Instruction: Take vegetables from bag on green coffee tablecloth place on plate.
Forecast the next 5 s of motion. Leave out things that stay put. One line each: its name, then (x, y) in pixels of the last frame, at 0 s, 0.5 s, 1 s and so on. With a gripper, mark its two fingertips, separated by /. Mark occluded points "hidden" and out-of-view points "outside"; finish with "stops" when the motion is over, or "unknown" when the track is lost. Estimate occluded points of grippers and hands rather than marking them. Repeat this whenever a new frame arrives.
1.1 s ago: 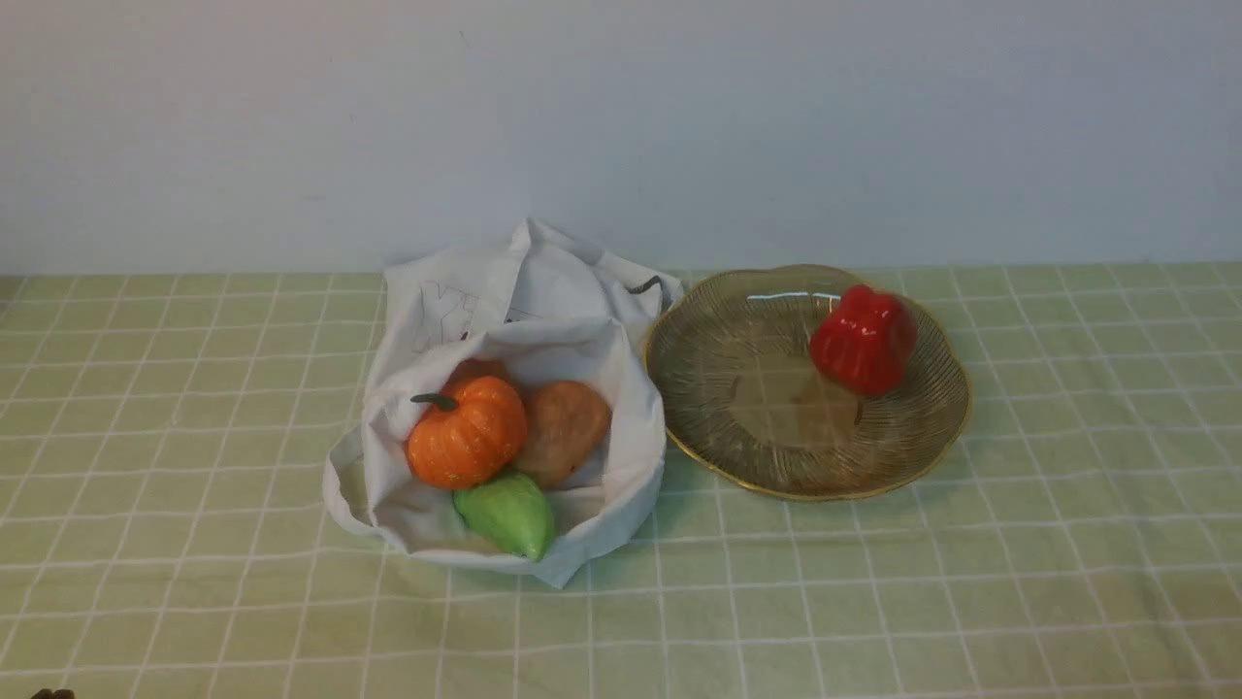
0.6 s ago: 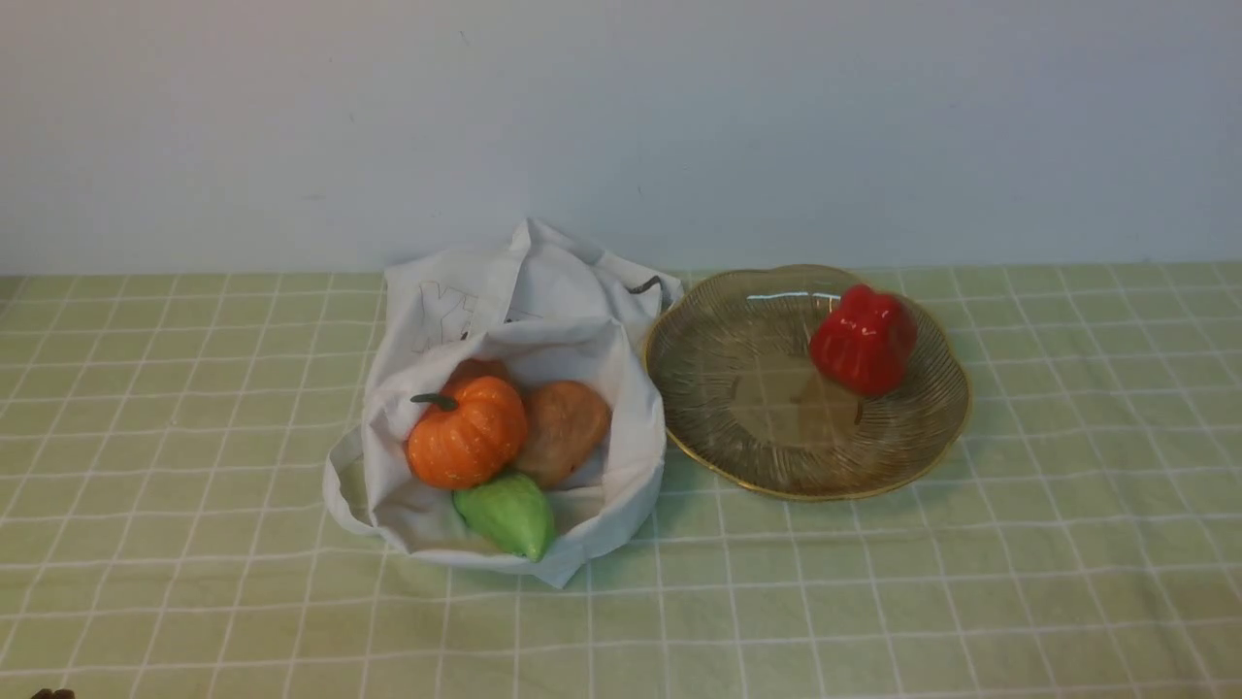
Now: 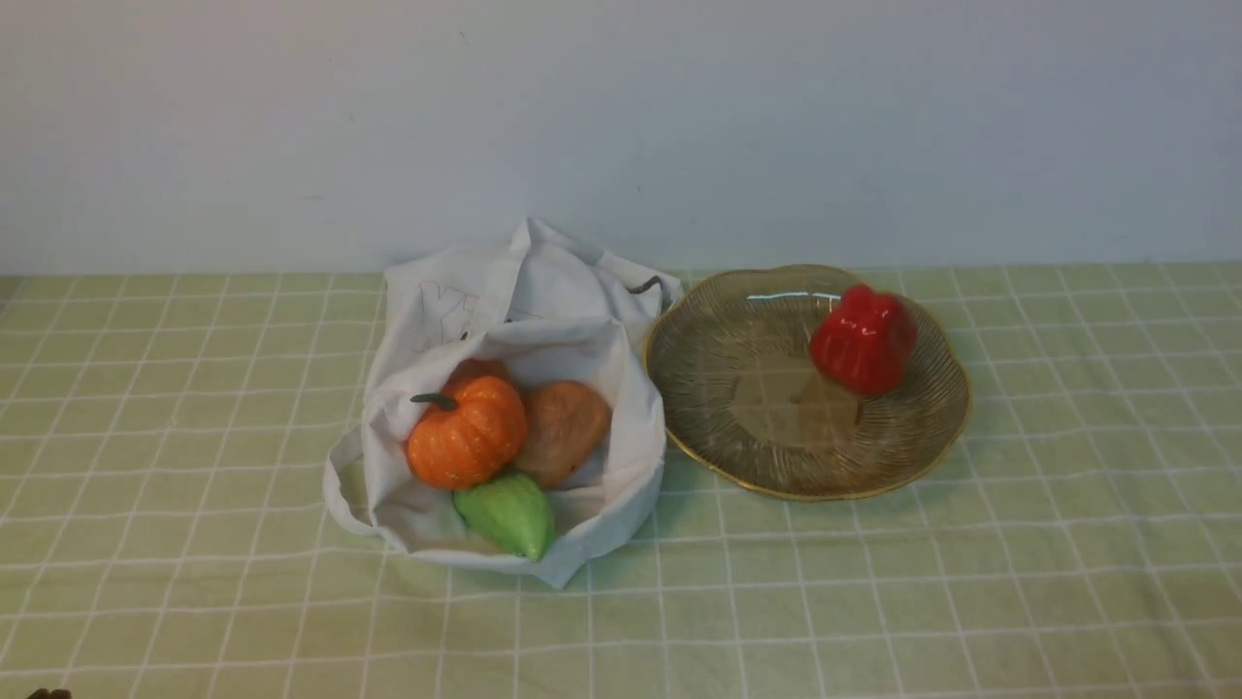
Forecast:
orange pumpkin: (466, 433) (466, 433) (466, 433) (466, 433) (466, 433) (466, 433) (466, 433) (551, 411) (782, 371) hidden (852, 414)
robot's left gripper: outside outside (150, 621)/(150, 621) (256, 523)/(256, 523) (452, 492)/(466, 497) (481, 358)/(553, 417) (489, 396)/(543, 450) (527, 366)/(578, 409) (839, 279)/(902, 317) (833, 330)/(892, 368) (764, 254)/(832, 284)

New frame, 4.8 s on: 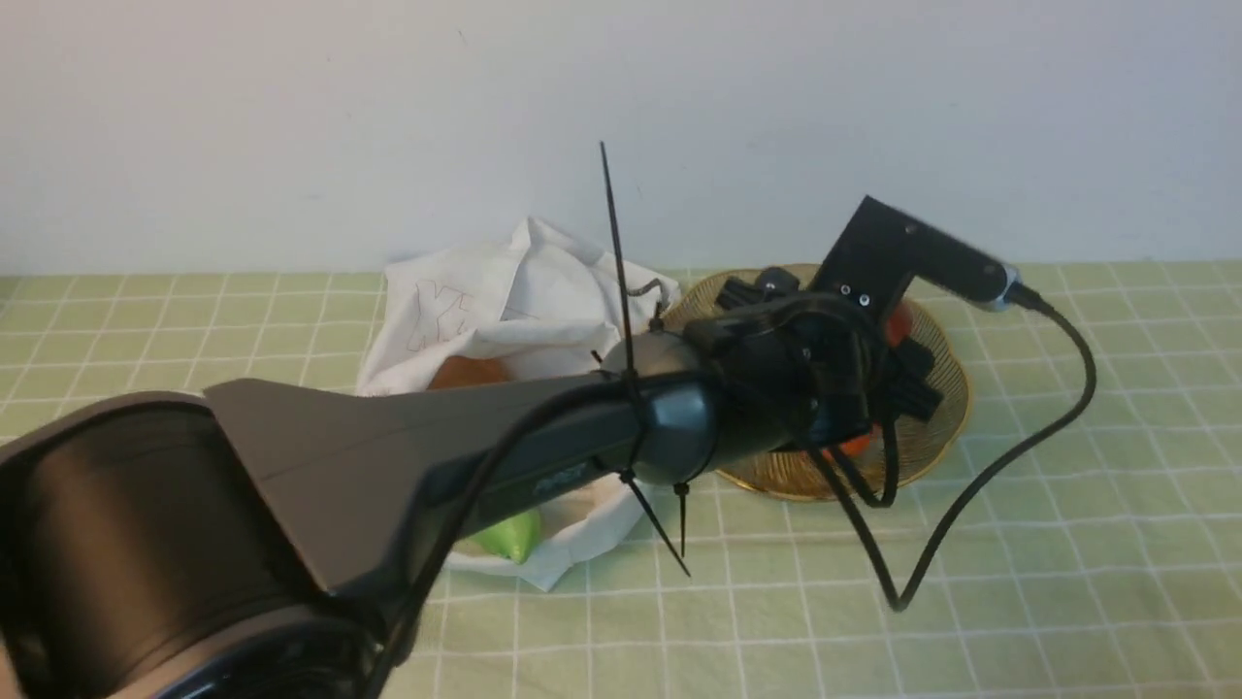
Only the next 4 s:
robot's left gripper: (811, 306)/(896, 348) (681, 194)/(683, 195) (572, 661)/(573, 662) (708, 676)/(708, 676) outside (416, 574)/(416, 574) (36, 677)/(36, 677) outside outside

